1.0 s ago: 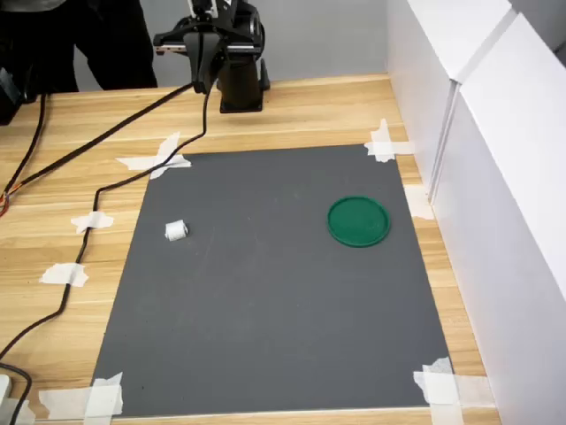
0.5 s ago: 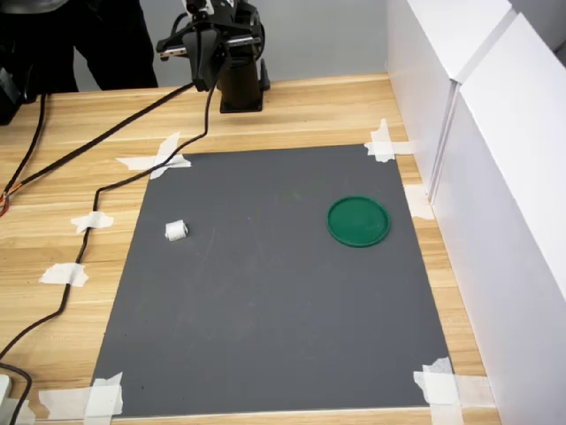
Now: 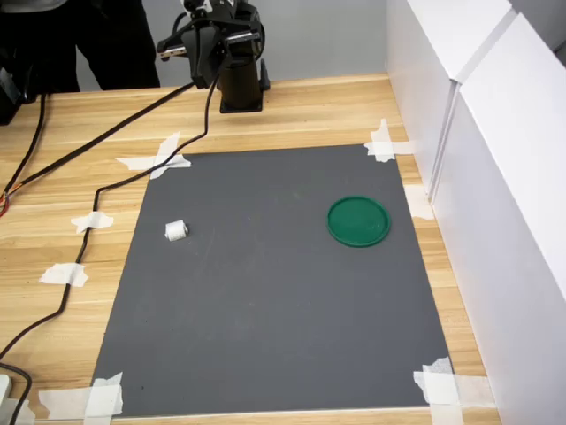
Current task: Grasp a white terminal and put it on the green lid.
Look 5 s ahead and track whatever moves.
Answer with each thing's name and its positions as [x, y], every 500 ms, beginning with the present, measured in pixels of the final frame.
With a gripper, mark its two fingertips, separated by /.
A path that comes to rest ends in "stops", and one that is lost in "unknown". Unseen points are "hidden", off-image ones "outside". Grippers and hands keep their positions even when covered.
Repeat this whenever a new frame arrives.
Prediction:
white terminal: [176, 230] [176, 230] [176, 230] [176, 230] [176, 230] [176, 230] [176, 230] [176, 230] [176, 230] [181, 229] [208, 222]
gripper: [204, 85]/[204, 85] [205, 88]/[205, 88] [205, 88]/[205, 88] [201, 85]/[201, 85] [194, 90]/[194, 90] [213, 120]/[210, 120] [221, 157]/[172, 167] [202, 196]/[152, 208] [199, 223]/[149, 235] [201, 223]/[153, 237] [199, 226]/[168, 237]

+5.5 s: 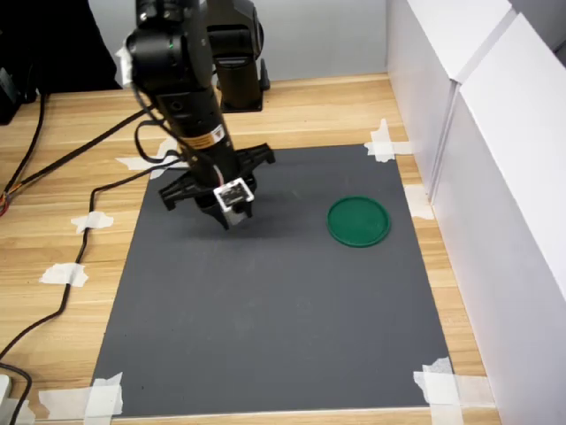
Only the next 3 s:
white terminal: [234, 215] [348, 203] [365, 212] [360, 218] stops
gripper: [246, 213]/[224, 224] [353, 197]/[337, 213] [374, 205]/[360, 222] [368, 182]/[338, 206] [171, 82]/[171, 82] [188, 53]/[188, 53] [204, 96]/[204, 96]

